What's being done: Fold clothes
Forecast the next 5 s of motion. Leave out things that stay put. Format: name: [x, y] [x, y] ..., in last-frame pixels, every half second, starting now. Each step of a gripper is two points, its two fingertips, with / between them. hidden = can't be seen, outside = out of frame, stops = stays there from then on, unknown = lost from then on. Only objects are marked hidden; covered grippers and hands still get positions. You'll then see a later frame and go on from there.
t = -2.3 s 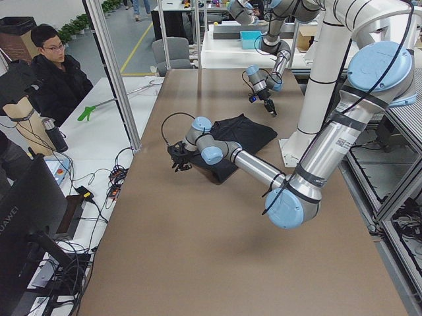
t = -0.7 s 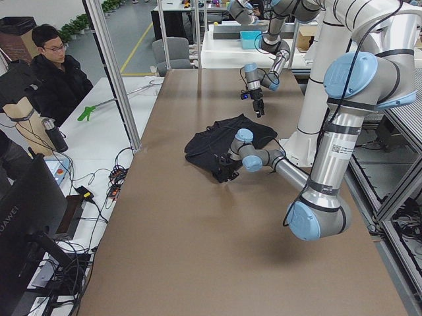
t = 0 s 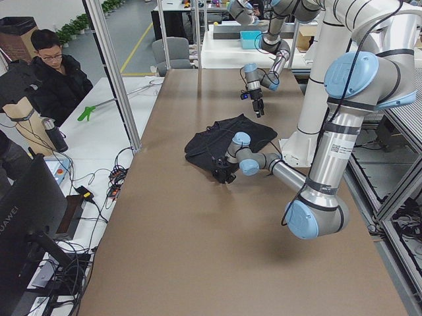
black shirt: [229, 145] [226, 147] [223, 148] [220, 149] [213, 149] [208, 149] stops
left gripper: [225, 183]/[221, 181] [210, 181]/[207, 179] [196, 178]/[194, 177] [182, 176]/[180, 175] [170, 167]/[168, 165] [161, 158]/[160, 155] [157, 149]/[155, 145] [164, 159]/[161, 156] [171, 168]/[166, 166] [178, 178]/[172, 177] [179, 179]/[173, 179]
right gripper: [258, 117]/[263, 115] [255, 116]/[260, 114] [252, 115]/[257, 114] [248, 115]/[254, 113] [243, 114]/[248, 113] [237, 114]/[242, 113] [232, 115]/[237, 113] [236, 122]/[242, 120] [241, 129]/[247, 127] [246, 136]/[252, 134] [247, 137]/[252, 136]

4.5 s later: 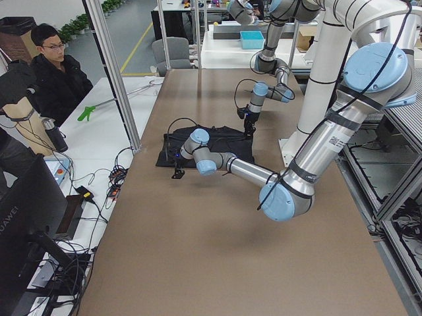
black shirt: [206, 149] [206, 149] [206, 149] [206, 149] [206, 149] [209, 148] [214, 147] [219, 145] [222, 144] stops
right gripper: [247, 137]/[252, 135] [247, 137]/[252, 136] [247, 138]/[252, 136] [248, 138]/[252, 137] [248, 138]/[251, 137] [250, 136]/[252, 136] [253, 134]/[255, 133] [255, 131]/[257, 131] [256, 130]/[258, 129] [252, 131]/[254, 130] [249, 132]/[252, 131]

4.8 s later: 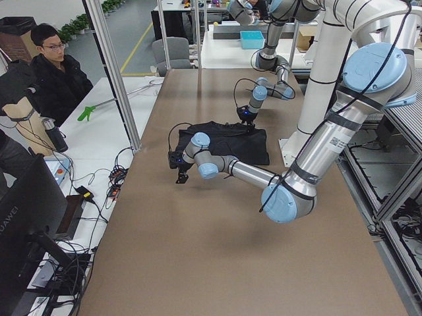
right gripper: [249, 132]/[253, 130] [248, 132]/[251, 131] [246, 133]/[249, 132] [241, 132]/[244, 131] [236, 132]/[238, 131] [232, 132]/[234, 131] [233, 131]/[235, 130] [234, 130]/[236, 130] [235, 129]/[237, 129] [234, 127]/[236, 126] [233, 125]/[236, 124]

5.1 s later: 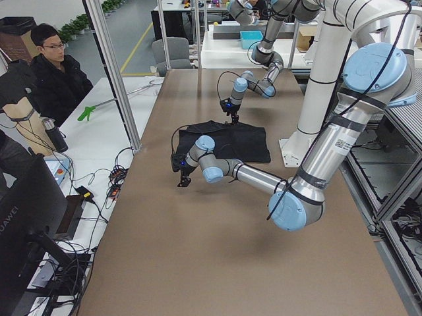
left gripper: [184, 186]/[177, 186] [184, 187]/[178, 187] [184, 188]/[178, 187] [185, 188]/[178, 187] [185, 183]/[179, 182] [189, 179]/[182, 178] [192, 175]/[185, 174] [193, 176]/[187, 175] [195, 177]/[188, 176] [196, 178]/[190, 177] [208, 174]/[202, 172]
right gripper: [233, 124]/[236, 123] [224, 124]/[228, 122] [216, 123]/[219, 122] [210, 123]/[213, 121] [219, 124]/[222, 123] [236, 128]/[239, 127] [253, 132]/[256, 130] [255, 131]/[257, 130] [257, 131]/[259, 130] [258, 131]/[260, 130] [260, 129]/[262, 128]

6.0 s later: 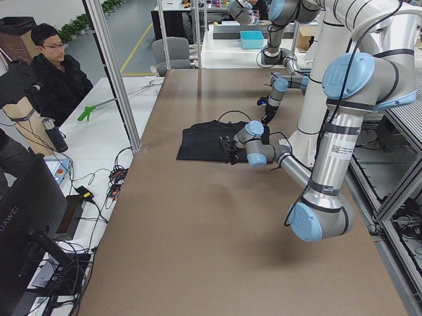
black shirt: [225, 142] [225, 142] [225, 142] [225, 142] [222, 142] [219, 142] [215, 142] [208, 142] [202, 143] stops
left gripper: [232, 165]/[226, 163] [246, 165]/[240, 163] [261, 166]/[255, 164] [272, 165]/[266, 163] [265, 156]/[261, 154] [257, 146]/[255, 144] [239, 143]/[237, 142] [209, 147]/[208, 145] [183, 151]/[182, 148] [189, 148]/[186, 146] [194, 146]/[190, 143]
right gripper: [262, 125]/[265, 125] [262, 125]/[265, 125] [261, 125]/[265, 125] [260, 124]/[264, 124] [254, 119]/[257, 119] [248, 114]/[250, 114] [234, 113]/[236, 113] [212, 115]/[214, 115] [191, 118]/[193, 118] [187, 117]/[189, 116] [183, 115]/[186, 113]

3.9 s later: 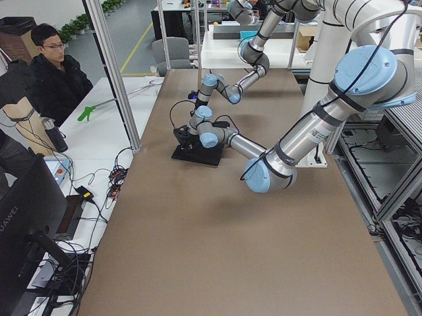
left gripper: [183, 151]/[181, 149] [188, 149]/[185, 146] [194, 147]/[190, 144] [197, 145]/[192, 142] [189, 150]/[184, 147] [180, 151]/[175, 148] [171, 147]/[166, 146] [193, 142]/[188, 141] [194, 142]/[189, 140] [190, 143]/[186, 141] [188, 147]/[183, 144]
right gripper: [192, 118]/[194, 118] [188, 117]/[190, 116] [183, 116]/[186, 114] stops

